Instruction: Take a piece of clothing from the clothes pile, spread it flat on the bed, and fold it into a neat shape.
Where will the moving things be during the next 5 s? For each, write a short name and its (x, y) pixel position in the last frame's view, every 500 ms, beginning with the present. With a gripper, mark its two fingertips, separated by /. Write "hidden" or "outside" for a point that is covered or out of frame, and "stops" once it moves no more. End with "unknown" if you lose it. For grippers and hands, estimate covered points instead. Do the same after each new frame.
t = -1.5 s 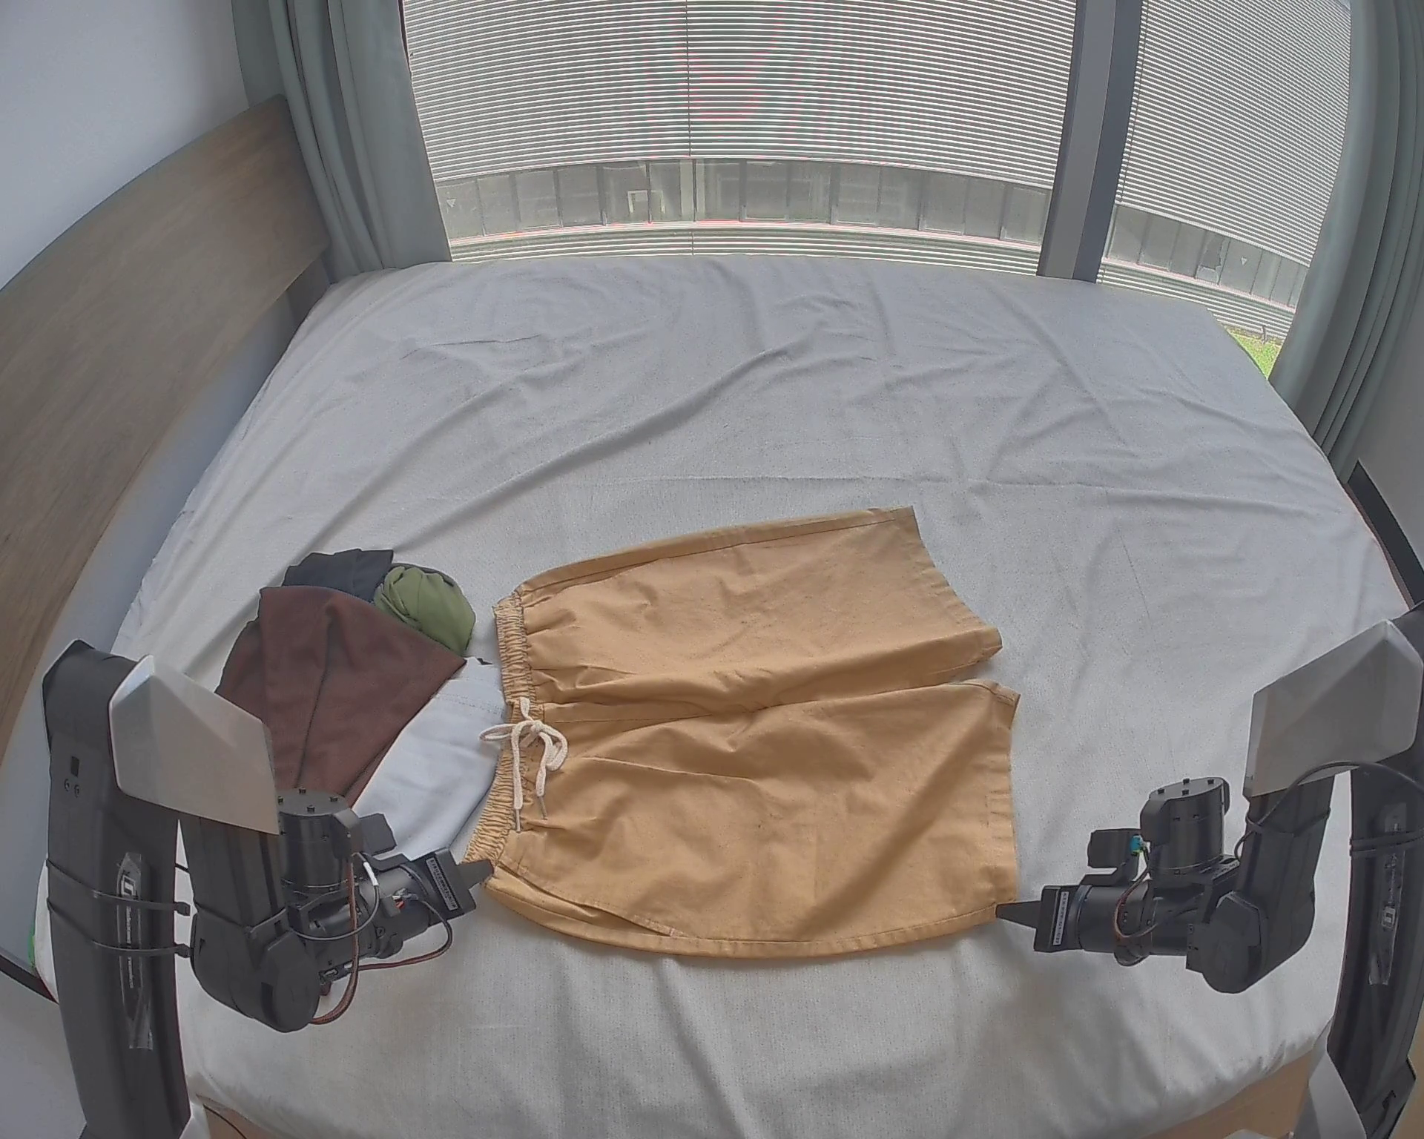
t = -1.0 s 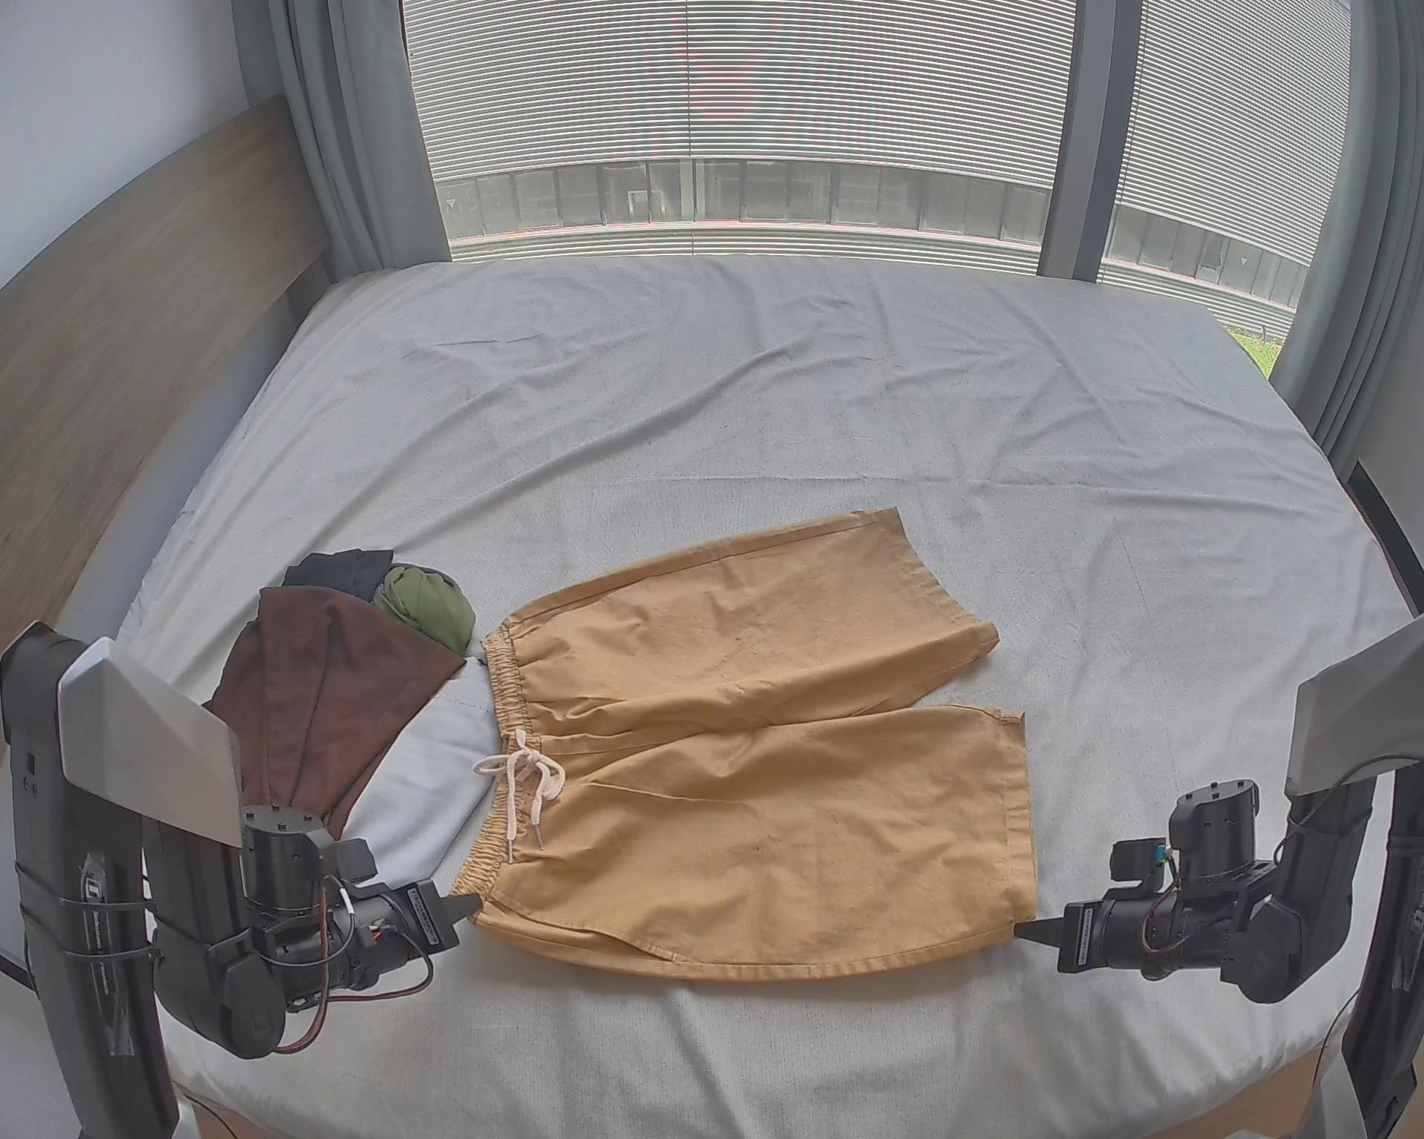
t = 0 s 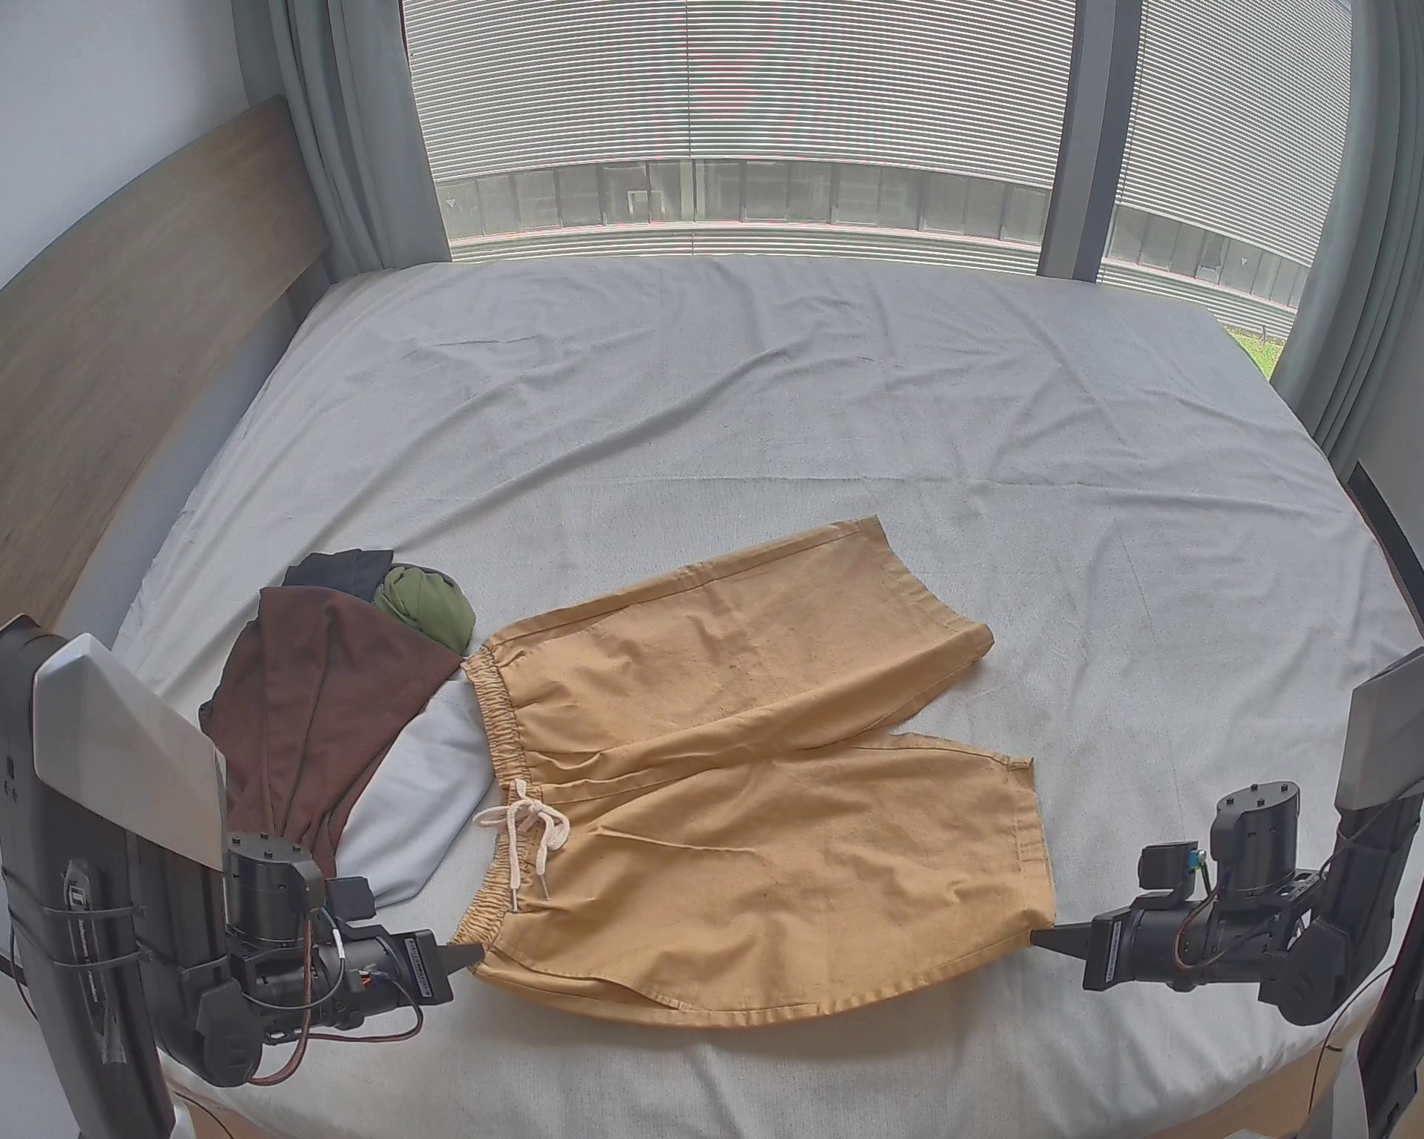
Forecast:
tan drawstring shorts: (748, 790) (743, 755) (739, 721) (743, 705) (761, 681) (759, 675) (757, 669) (753, 664) (746, 660) (738, 657) (730, 656)
robot's left gripper: (473, 951)/(479, 950) (473, 842)/(479, 840) (468, 790)/(474, 788) (465, 764)/(470, 761) (463, 714)/(467, 711) (465, 707)/(469, 703) (465, 706)/(469, 702) (462, 696)/(466, 692) (460, 681)/(464, 676) (456, 668)/(460, 664) (457, 666)/(462, 661)
robot's right gripper: (1036, 931)/(1040, 930) (1028, 835)/(1032, 834) (1047, 777)/(1050, 777) (1054, 743)/(1058, 743) (1057, 664)/(1061, 665) (1040, 574)/(1044, 575) (1017, 515)/(1021, 517) (990, 494)/(993, 495) (963, 493)/(966, 494) (938, 500)/(942, 501) (930, 505)/(937, 507)

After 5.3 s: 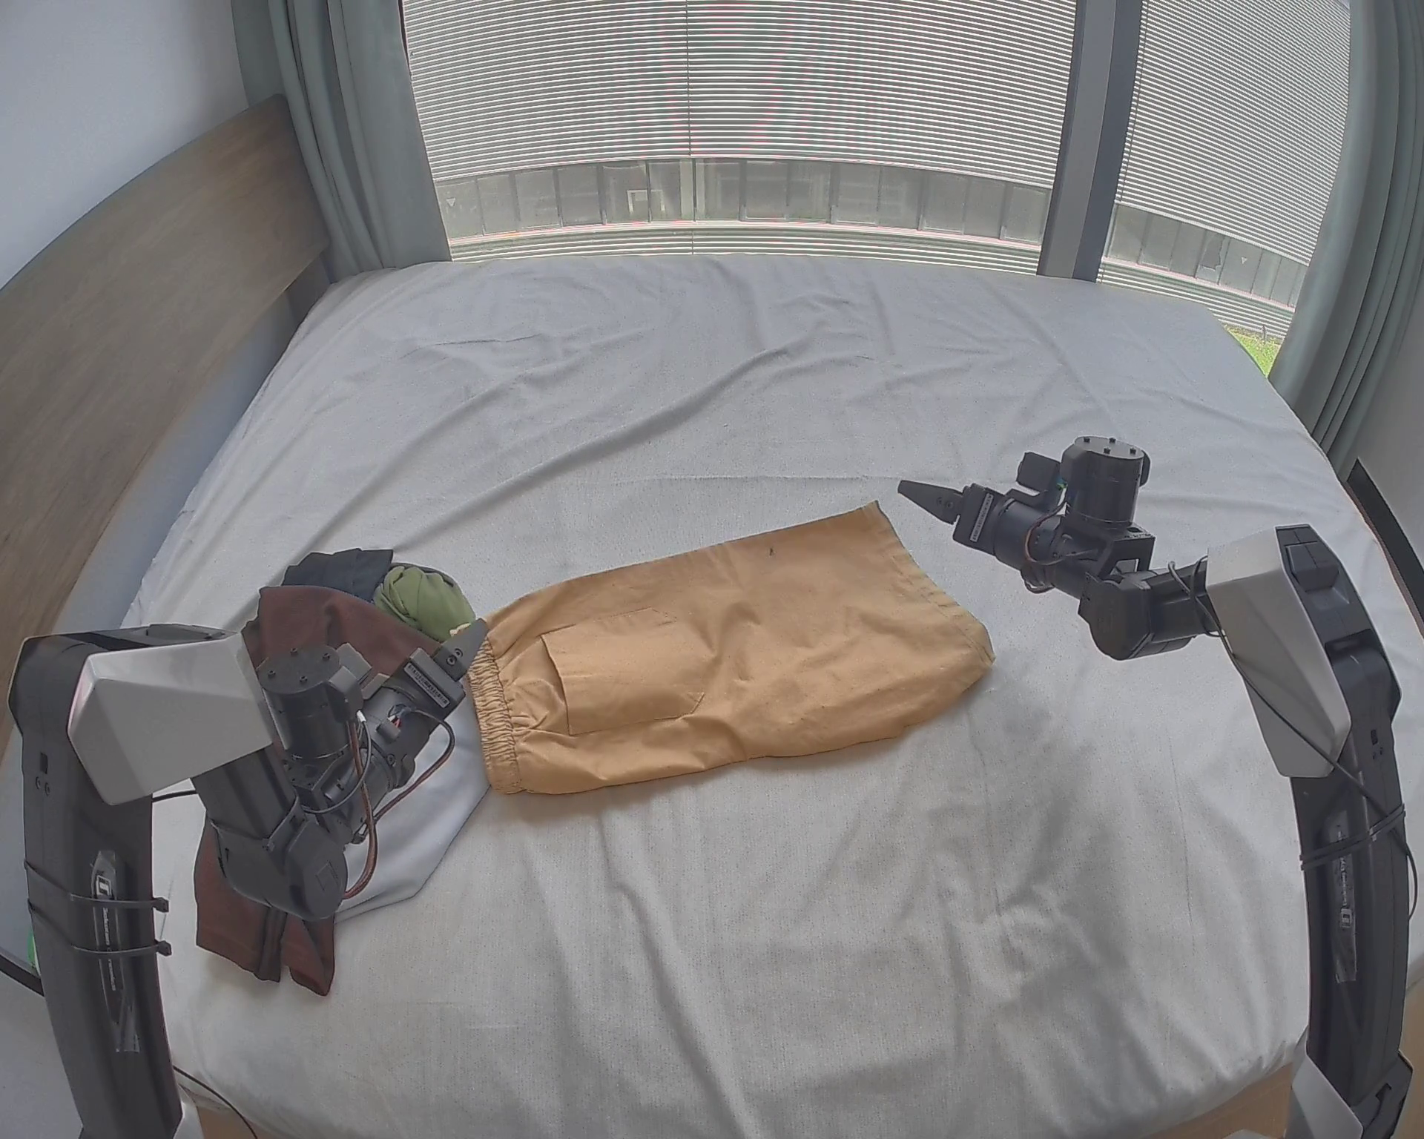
tan drawstring shorts: (725, 656) (725, 656) (725, 656) (725, 656) (725, 656) (725, 657) (728, 661) (739, 676) (776, 726) (820, 776) (838, 802)
robot's left gripper: (433, 675)/(480, 626) (421, 675)/(473, 620) (413, 679)/(472, 635) (418, 696)/(481, 658) (419, 702)/(483, 664) (419, 704)/(482, 666) stops
robot's right gripper: (905, 482)/(962, 503) (923, 555)/(983, 579) (936, 619)/(995, 640) (915, 683)/(973, 700) (881, 676)/(939, 696) (837, 658)/(896, 680) (866, 681)/(873, 683) (885, 709)/(889, 710) (926, 781)/(931, 781) (985, 842)/(990, 842) (991, 880)/(996, 880)

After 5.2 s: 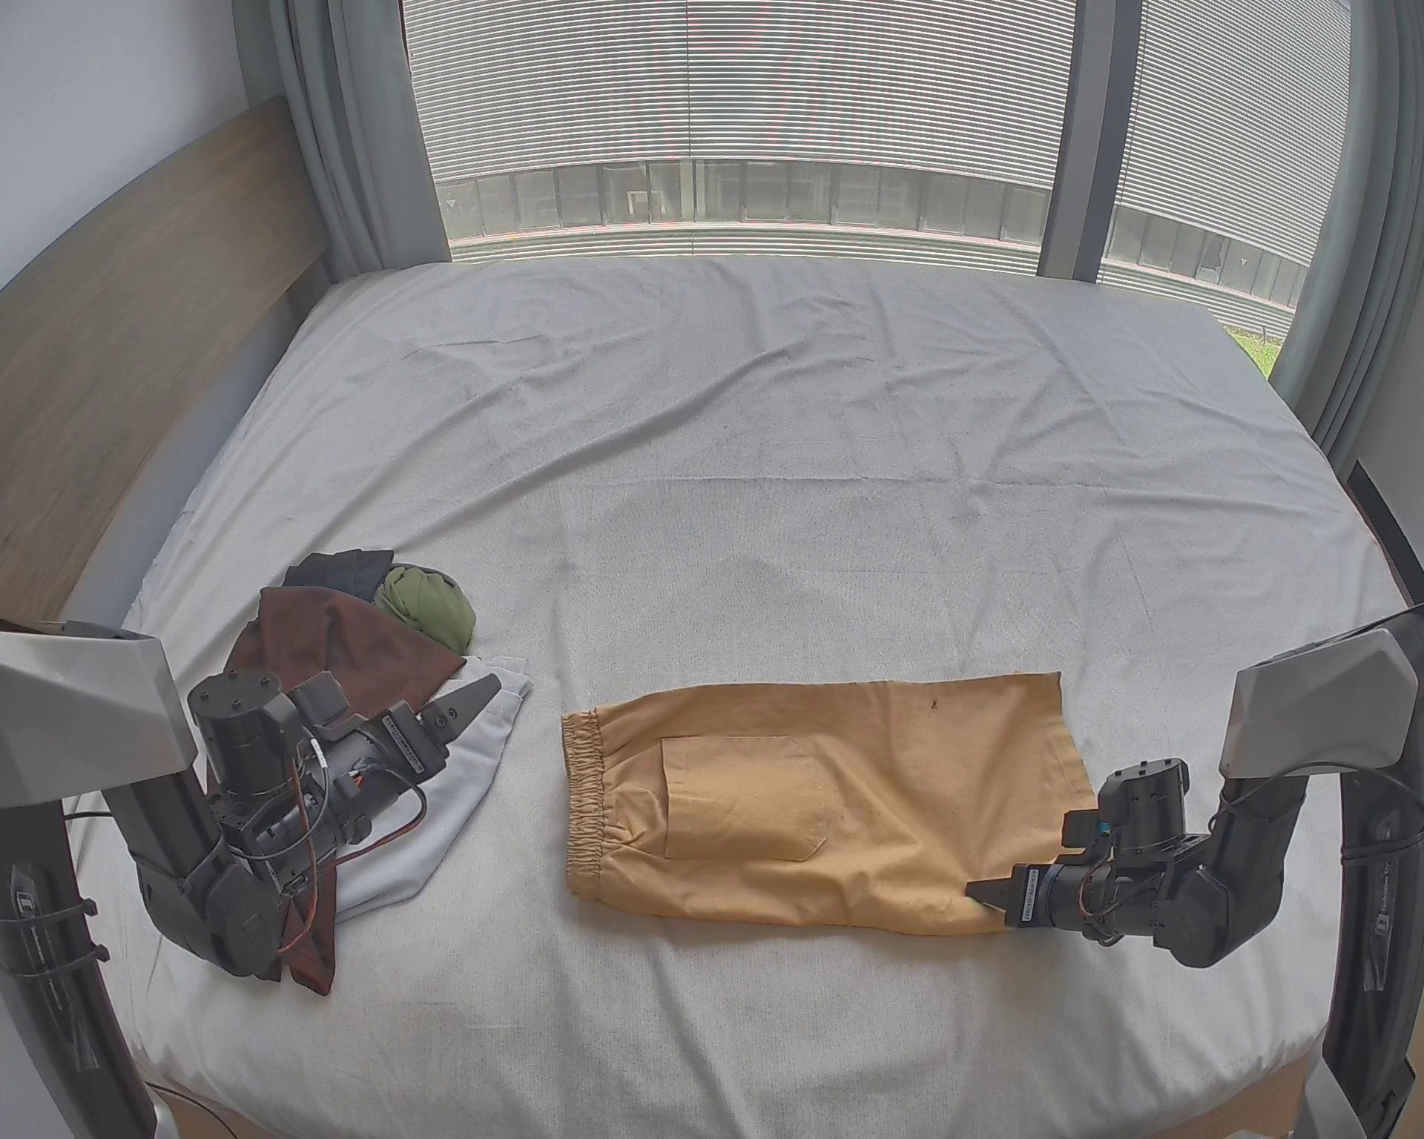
tan drawstring shorts: (841, 808) (841, 808) (841, 808) (841, 808) (841, 808) (841, 808) (841, 808) (837, 808) (808, 811) (751, 818) (728, 821)
robot's left gripper: (429, 718)/(493, 681) (465, 770)/(532, 737) (474, 788)/(542, 756) (490, 798)/(556, 763) (538, 833)/(608, 802) (567, 854)/(640, 826) (597, 834)/(671, 805) (621, 812)/(636, 806) (583, 814)/(592, 810) (502, 801)/(510, 797) (477, 794)/(485, 790)
robot's right gripper: (976, 883)/(1009, 883) (928, 958)/(1004, 943) (880, 906)/(948, 881) (915, 804)/(978, 790) (916, 803)/(979, 789) (912, 804)/(975, 790) (911, 807)/(974, 793) (909, 811)/(972, 797) (902, 830)/(966, 815) (879, 860)/(945, 841) (867, 873)/(934, 852)

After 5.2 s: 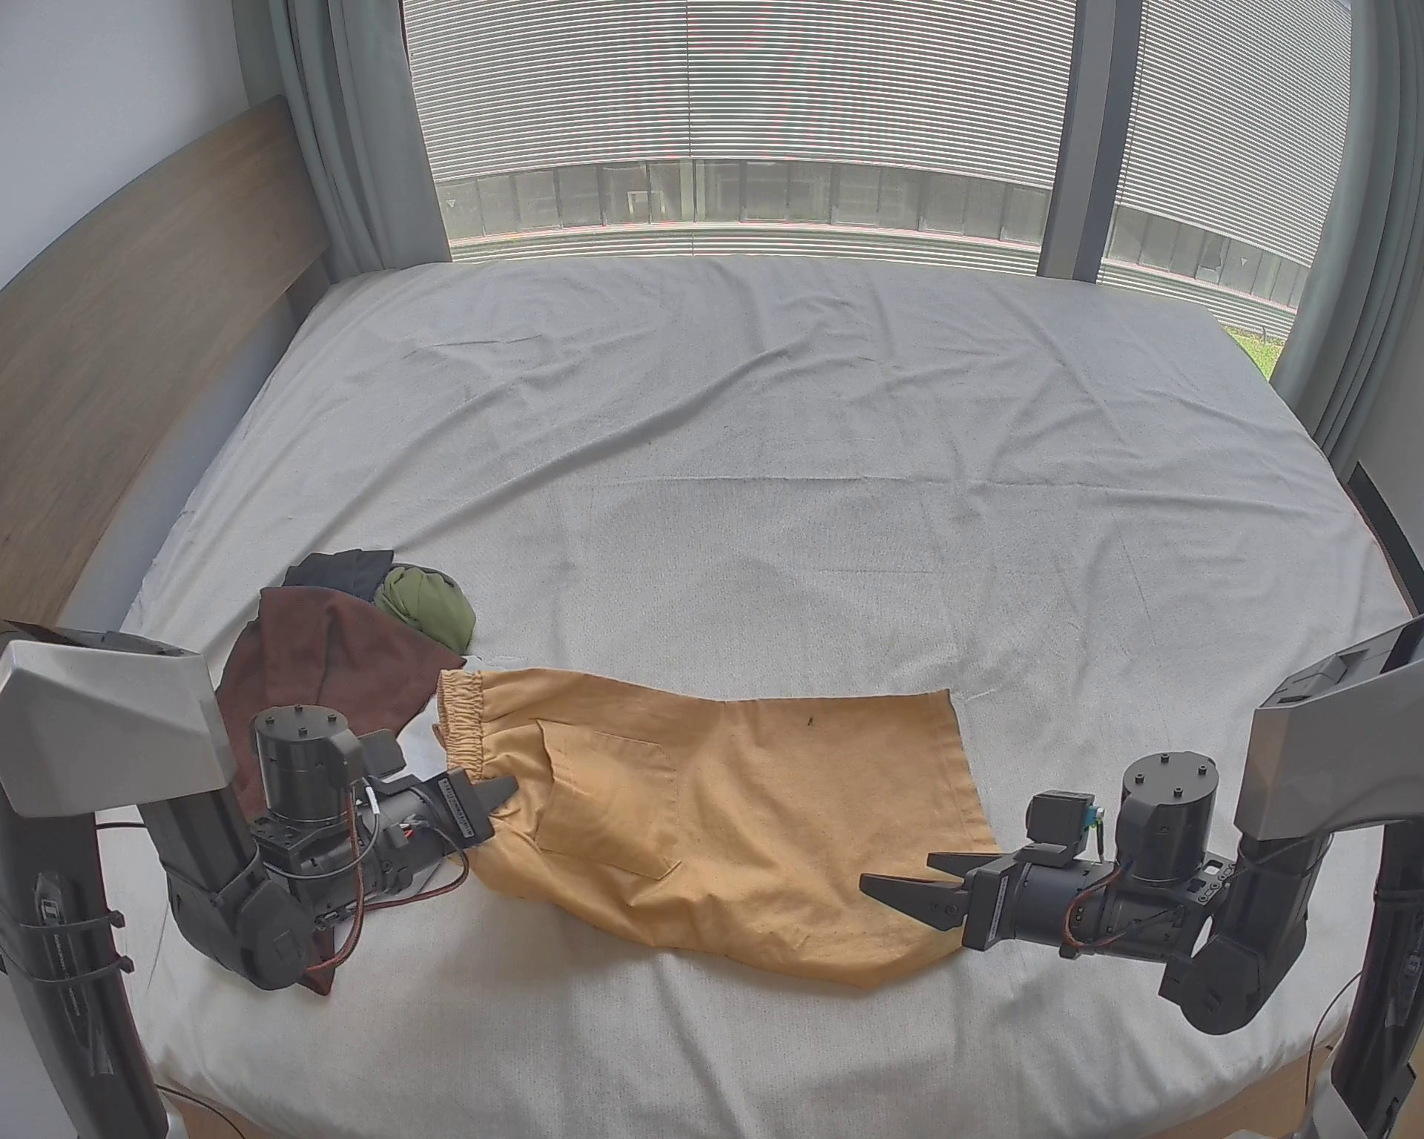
tan drawstring shorts: (730, 821) (772, 819) (797, 813) (823, 806) (837, 814) (843, 823) (845, 830) stops
robot's left gripper: (503, 784)/(512, 781) (598, 752)/(607, 748) (694, 731)/(705, 728) (760, 715)/(771, 711) (809, 735)/(820, 732) (841, 767)/(853, 765) (831, 784)/(883, 773) (790, 808)/(889, 787) (641, 765)/(739, 740) (497, 751)/(577, 726) (491, 770)/(570, 745)
robot's right gripper: (866, 873)/(932, 852) (880, 846)/(945, 824) (916, 794)/(979, 779) (931, 771)/(992, 759) (945, 743)/(1005, 735) (950, 737)/(1009, 730) (956, 730)/(1015, 725) (953, 744)/(1012, 738) (938, 783)/(1000, 773) (948, 837)/(1014, 820) (939, 880)/(1006, 864)

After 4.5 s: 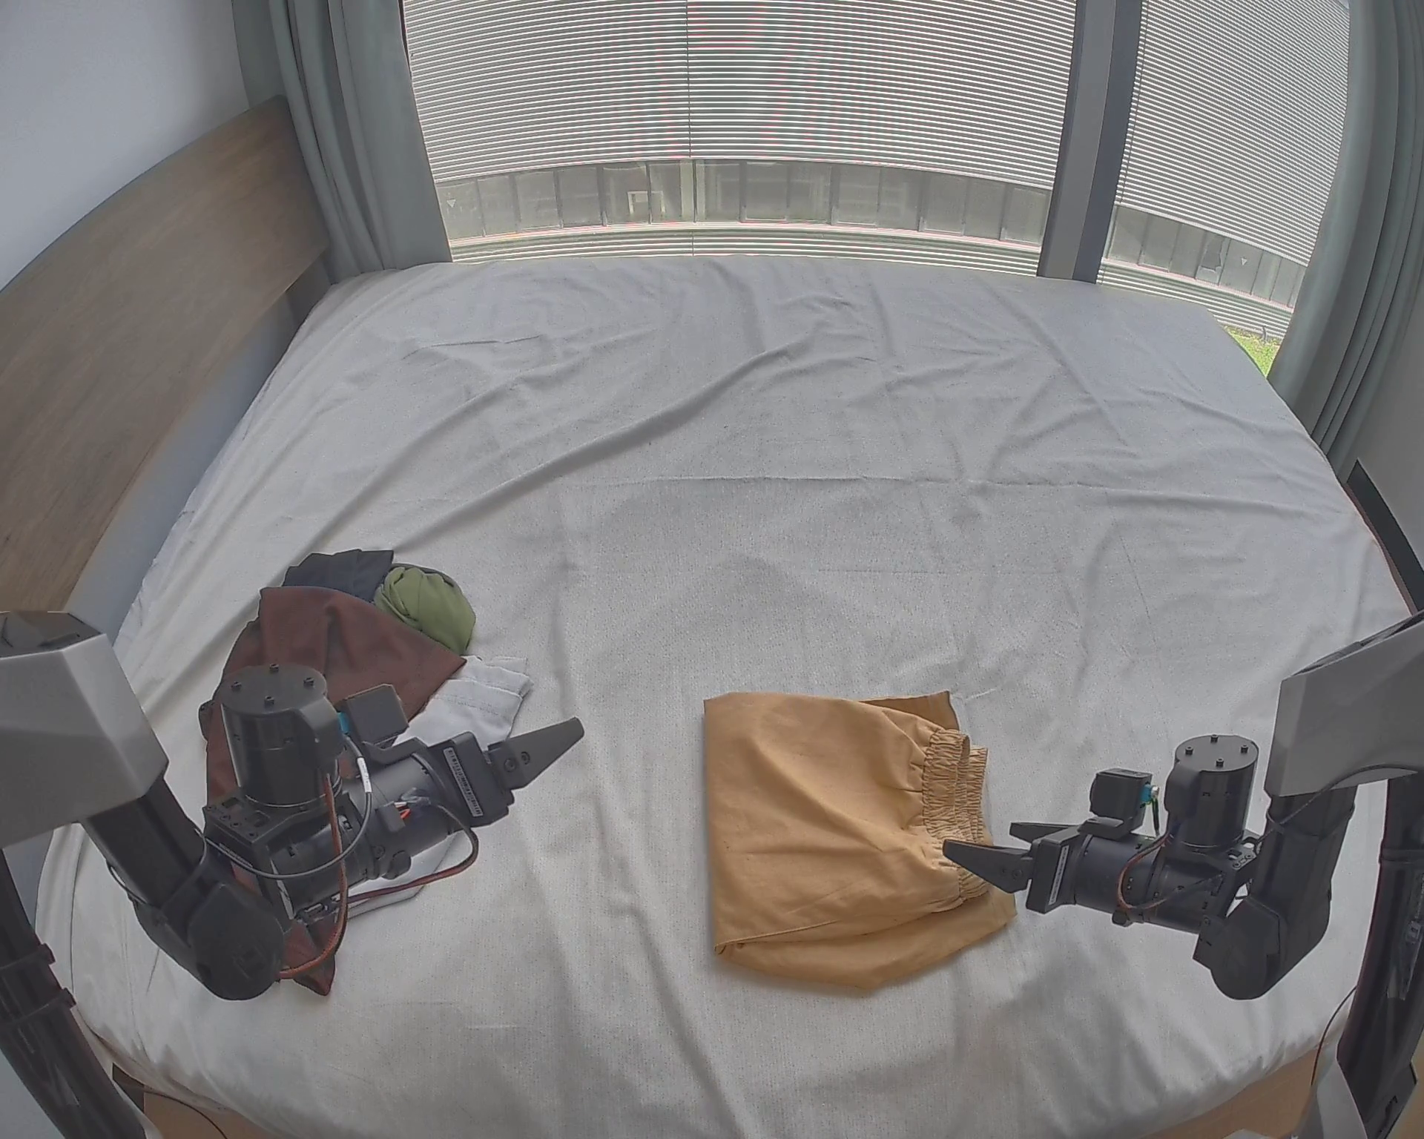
robot's left gripper: (497, 751)/(577, 726) (491, 770)/(570, 745) (493, 773)/(571, 749) (497, 777)/(575, 754) (499, 784)/(578, 762) (501, 786)/(580, 764) (501, 780)/(579, 758) (499, 778)/(577, 756) (497, 775)/(574, 752) (486, 762)/(562, 738) (480, 752)/(555, 727)
robot's right gripper: (948, 837)/(1014, 820) (939, 880)/(1006, 864) (927, 881)/(990, 868) (960, 871)/(966, 870) (977, 884)/(983, 882) (959, 881)/(1020, 869) (947, 864)/(1013, 863) (893, 858)/(956, 874) (902, 863)/(939, 872) (905, 832)/(920, 837) (881, 797)/(895, 801)

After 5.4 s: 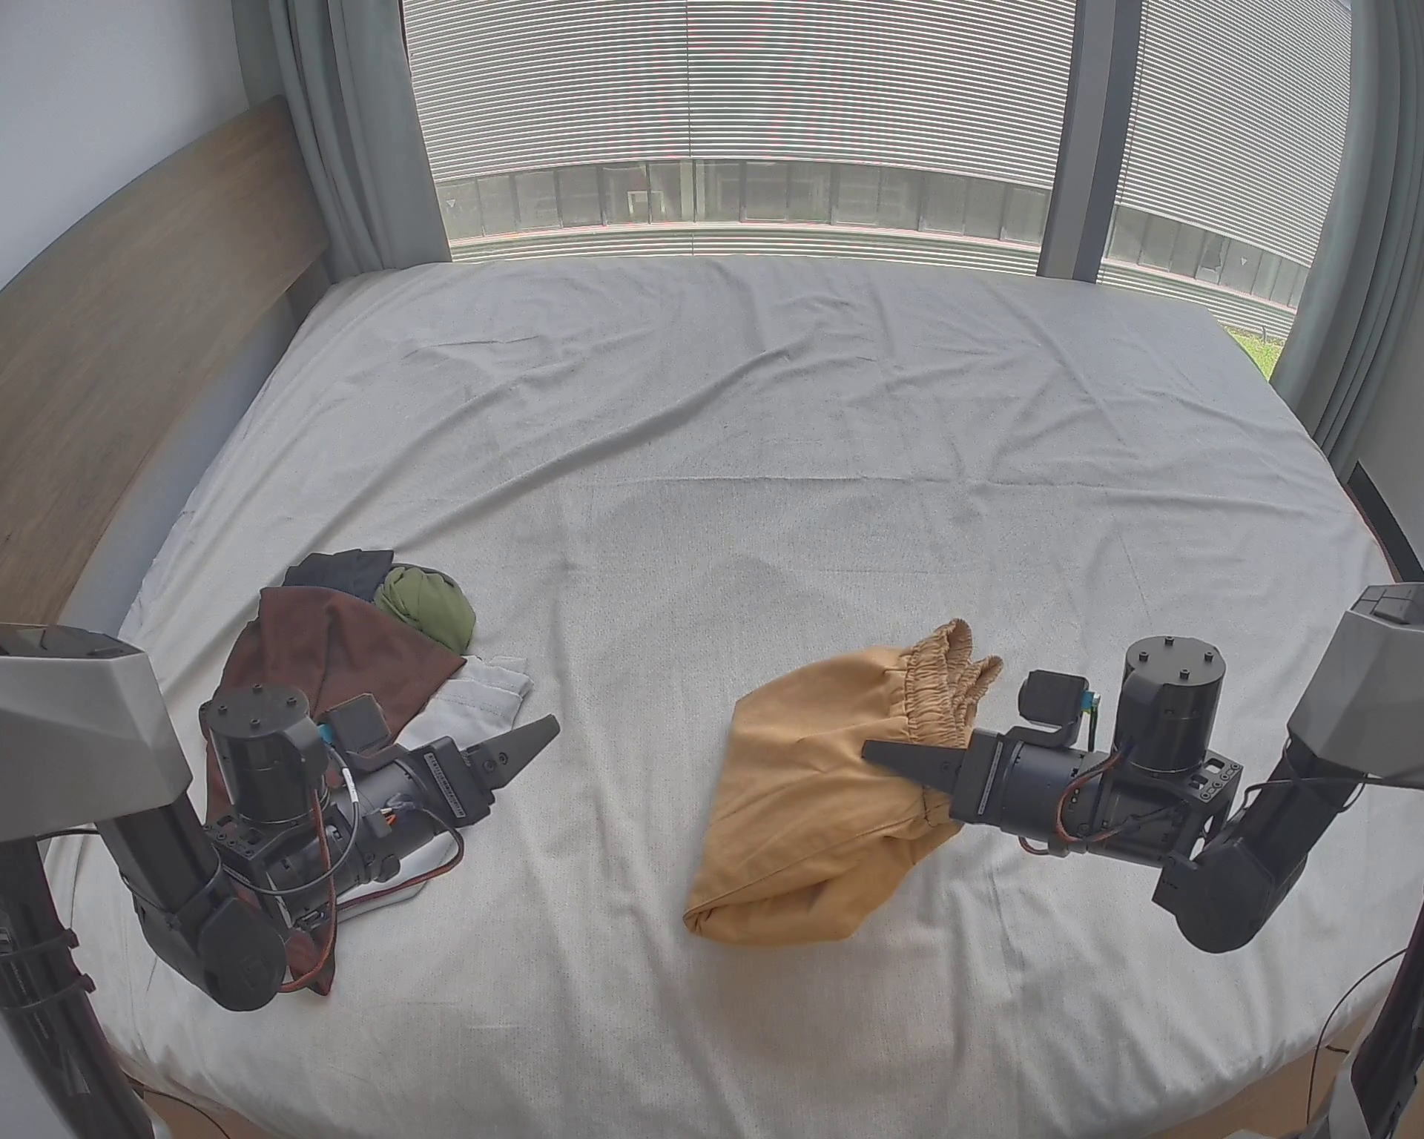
tan drawstring shorts: (828, 788) (797, 712) (774, 576) (745, 563) (750, 575) (761, 604) (775, 638) stops
robot's left gripper: (477, 749)/(552, 723) (472, 744)/(547, 718) (471, 745)/(545, 719) (472, 747)/(545, 718) (472, 749)/(545, 720) (465, 749)/(536, 720) (465, 749)/(537, 720) (464, 745)/(536, 716) (462, 739)/(534, 709) stops
robot's right gripper: (869, 742)/(883, 745) (836, 644)/(851, 651) (817, 492)/(832, 504) (777, 486)/(792, 498) (761, 466)/(776, 477) (797, 577)/(812, 583) (834, 629)/(848, 635) (817, 685)/(876, 701) (794, 803)/(862, 805) (785, 601)/(845, 624) (824, 644)/(879, 666)

